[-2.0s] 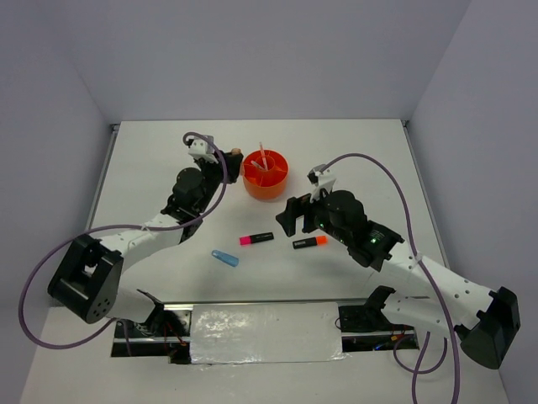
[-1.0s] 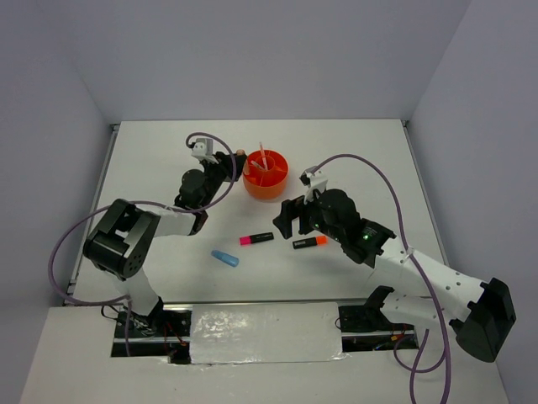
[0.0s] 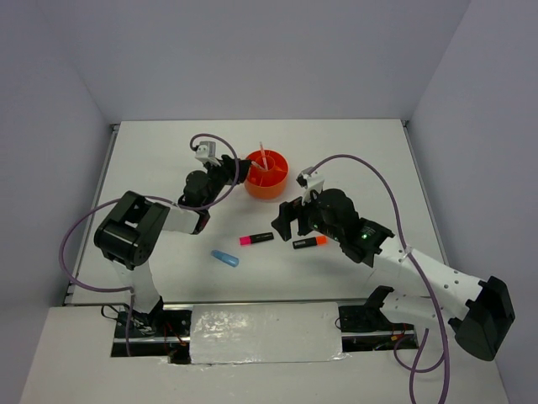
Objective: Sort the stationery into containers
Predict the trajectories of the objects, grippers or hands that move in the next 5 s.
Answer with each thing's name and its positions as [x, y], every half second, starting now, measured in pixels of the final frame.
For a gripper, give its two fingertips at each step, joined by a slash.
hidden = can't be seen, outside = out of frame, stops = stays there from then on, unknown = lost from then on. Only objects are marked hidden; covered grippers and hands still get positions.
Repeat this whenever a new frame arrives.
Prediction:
translucent blue mini marker: [225, 258] [225, 258] [225, 258] [225, 258] [225, 258] [224, 257] [220, 251] [230, 198] [237, 162] [249, 157] [250, 160]
robot's left gripper: [239, 158]/[250, 159] [213, 161]/[234, 156] [206, 238]/[228, 220] [201, 273]/[220, 252] [211, 267]/[230, 248] [210, 264]/[222, 252] [212, 253]/[217, 248] [216, 189]/[223, 188] [231, 153]/[237, 154] [243, 148]/[249, 150] [245, 152]/[251, 154]

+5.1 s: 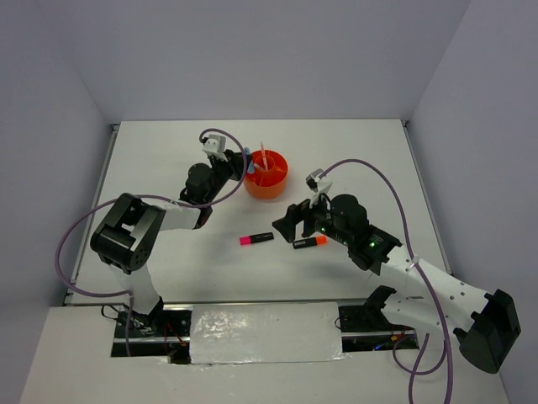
translucent blue mini marker: [250, 161] [249, 164] [248, 171] [248, 175] stops
black highlighter with pink cap: [256, 238] [256, 238] [256, 238] [256, 238] [256, 240] [255, 241] [252, 244] [242, 228] [241, 223] [237, 220] [235, 189]
robot's left gripper: [245, 153]/[251, 154] [242, 153]/[251, 156] [223, 161]/[244, 162] [176, 201]/[201, 186] [156, 225]/[183, 215] [166, 226]/[194, 219] [165, 225]/[193, 219] [191, 221]/[213, 217] [221, 205]/[232, 205] [232, 207]/[234, 207] [226, 175]/[229, 175]
robot's right gripper: [274, 222]/[295, 208] [273, 223]/[294, 209] [270, 226]/[290, 211] [253, 246]/[267, 223] [256, 251]/[264, 227] [258, 248]/[262, 233] [254, 247]/[257, 240] [243, 234]/[249, 229] [238, 231]/[245, 225] [233, 226]/[239, 221] [251, 227]/[275, 208]

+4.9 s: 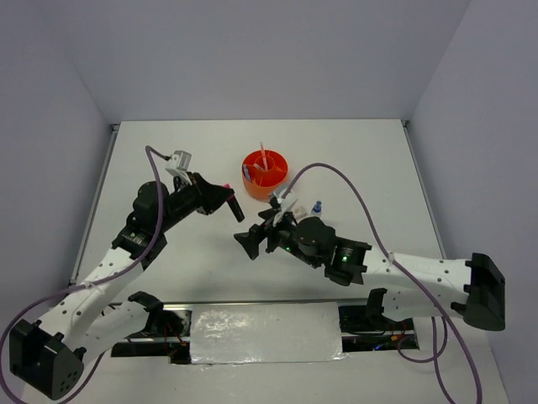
black highlighter with pink cap: [234, 203] [237, 146] [249, 142] [259, 156] [261, 160] stops
black highlighter with orange cap: hidden hidden hidden hidden [309, 242] [309, 242] [309, 242] hidden hidden hidden [242, 248]
robot's left gripper: [229, 189]/[232, 189] [233, 134]/[236, 135] [246, 130]/[249, 131] [236, 138]/[255, 144] [190, 125]/[215, 122] [174, 196]/[201, 195] [174, 209]/[202, 210] [175, 209]/[202, 211] [176, 210]/[203, 212] [176, 209]/[203, 212] [197, 210]/[219, 214]
robot's right gripper: [235, 233]/[258, 213] [273, 228]/[295, 208] [277, 237]/[298, 214] [275, 237]/[297, 215] [287, 221]/[314, 225] [308, 232]/[331, 249] [312, 230]/[332, 249] [306, 234]/[325, 249] [302, 239]/[313, 246] [296, 245]/[303, 249] [247, 258]/[255, 256]

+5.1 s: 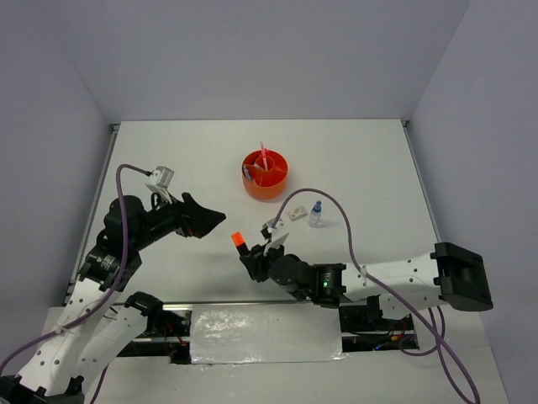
black highlighter with orange cap: [242, 248] [232, 242] [232, 229] [235, 222] [235, 147] [244, 137] [249, 144] [249, 157] [258, 159] stops
robot's left gripper: [206, 210]/[224, 214] [222, 212]/[235, 217] [228, 212]/[234, 214] [230, 203]/[233, 204] [228, 132]/[232, 133] [241, 124]/[245, 125] [246, 128]/[249, 129] [243, 131]/[253, 134] [221, 135]/[241, 134] [181, 182]/[204, 177] [179, 209]/[204, 212]
robot's right gripper: [241, 256]/[249, 251] [229, 243]/[236, 237] [231, 234]/[238, 228] [233, 242]/[259, 222] [293, 228]/[316, 213] [280, 245]/[302, 227] [277, 246]/[299, 228] [279, 244]/[303, 226] [292, 211]/[320, 206] [301, 201]/[328, 201] [308, 204]/[323, 203]

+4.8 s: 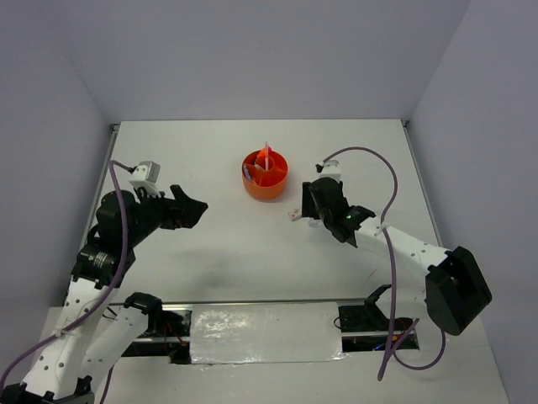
small clear bottle with blue cap: [315, 214] [316, 214] [316, 214] [316, 212] [300, 183] [286, 157] [282, 156] [274, 153] [270, 151] stops
robot's left gripper: [181, 202]/[206, 203] [179, 210]/[204, 215] stops
robot's right gripper: [306, 203]/[325, 202] [315, 203]/[322, 202] [314, 204]/[323, 204] [314, 202]/[320, 201] [298, 152]/[304, 151] [285, 147]/[291, 145] [280, 146]/[286, 144] [275, 148]/[288, 145] [281, 153]/[299, 150] [296, 200]/[316, 200] [297, 211]/[316, 217]

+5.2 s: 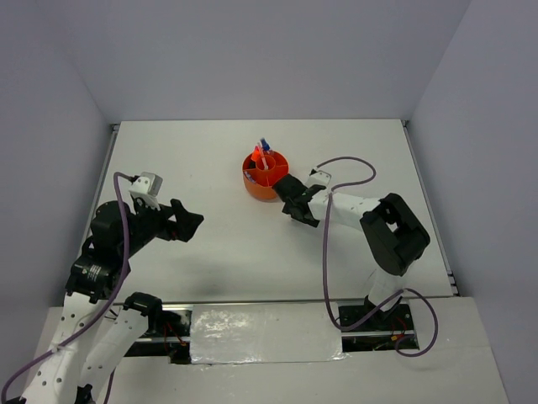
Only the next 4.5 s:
robot's left gripper: [177, 209]/[202, 216] [176, 209]/[202, 215] [176, 209]/[202, 216] [176, 209]/[202, 216] [177, 209]/[202, 216] [178, 209]/[203, 217] [179, 210]/[204, 217] [174, 209]/[200, 214] [124, 213]/[153, 201] [128, 212]/[158, 204]
robot's right gripper: [295, 210]/[313, 218] [294, 207]/[309, 217] [300, 213]/[307, 217] [284, 181]/[291, 186] [280, 171]/[286, 176] [279, 167]/[285, 172] [271, 164]/[284, 173] [278, 164]/[296, 173] [314, 187]/[344, 189] [355, 208]/[387, 208]

